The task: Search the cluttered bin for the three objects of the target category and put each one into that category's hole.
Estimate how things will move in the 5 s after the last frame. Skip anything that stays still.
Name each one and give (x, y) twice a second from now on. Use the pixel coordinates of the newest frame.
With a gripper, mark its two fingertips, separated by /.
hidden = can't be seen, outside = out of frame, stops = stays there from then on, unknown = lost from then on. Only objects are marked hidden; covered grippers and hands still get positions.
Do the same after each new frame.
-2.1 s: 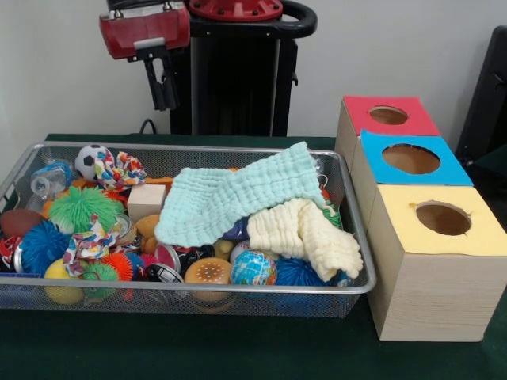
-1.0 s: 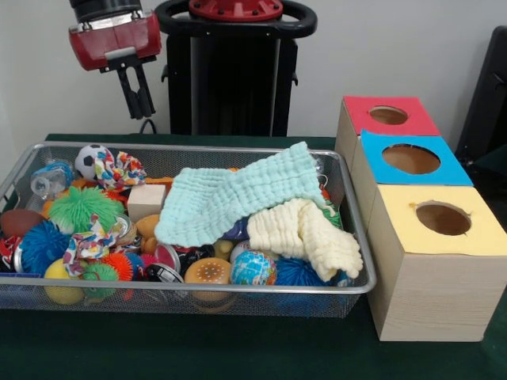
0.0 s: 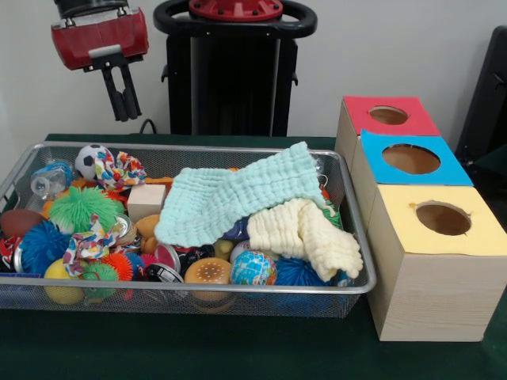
gripper: (126, 118)/(126, 118) (125, 126)/(125, 126) (124, 130)/(124, 130) (107, 127)/(107, 127) (95, 123)/(95, 123) (106, 124)/(106, 124) (110, 123)/(110, 123) (123, 120)/(94, 125) (122, 121)/(93, 125) (128, 125)/(100, 130) (128, 132)/(101, 137)

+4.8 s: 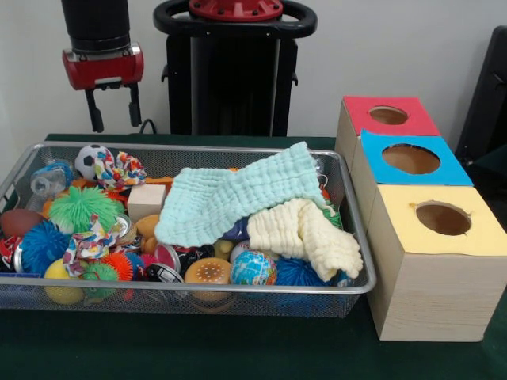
gripper: (130, 126)/(102, 131) (128, 132)/(101, 138) (130, 140)/(104, 146) (138, 149)/(114, 155) (150, 156)/(126, 163) (156, 159)/(133, 167) (155, 162)/(131, 168) (147, 165)/(121, 171) (146, 173)/(121, 178) (134, 179)/(111, 184) (125, 178)/(101, 183)

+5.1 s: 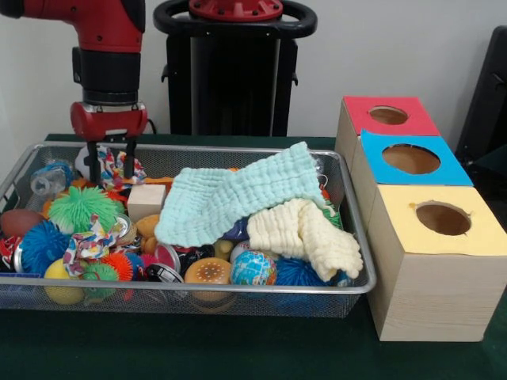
crumpled multicolored paper: (120, 169) (124, 170) (130, 171) (132, 169) (135, 165) (137, 153) (150, 145) (180, 137) (214, 127) (264, 117) (327, 104)
gripper: (124, 178)/(100, 182) (134, 181)/(111, 187) (140, 182)/(119, 188) (130, 184)/(129, 184) (134, 179)/(133, 179) (133, 162)/(133, 162) (148, 156)/(147, 156) (178, 151)/(178, 152) (209, 141)/(209, 141) (259, 130)/(258, 130) (325, 117)/(324, 117)

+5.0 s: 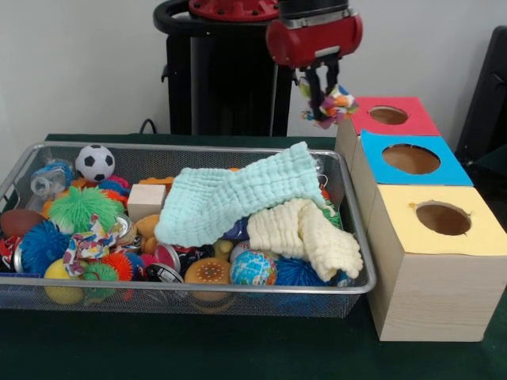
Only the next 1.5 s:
crumpled multicolored paper: (327, 104) (388, 100) (426, 107) (429, 126)
gripper: (325, 117)/(324, 117) (389, 111)/(389, 111) (430, 118)/(429, 119) (432, 138)/(431, 138)

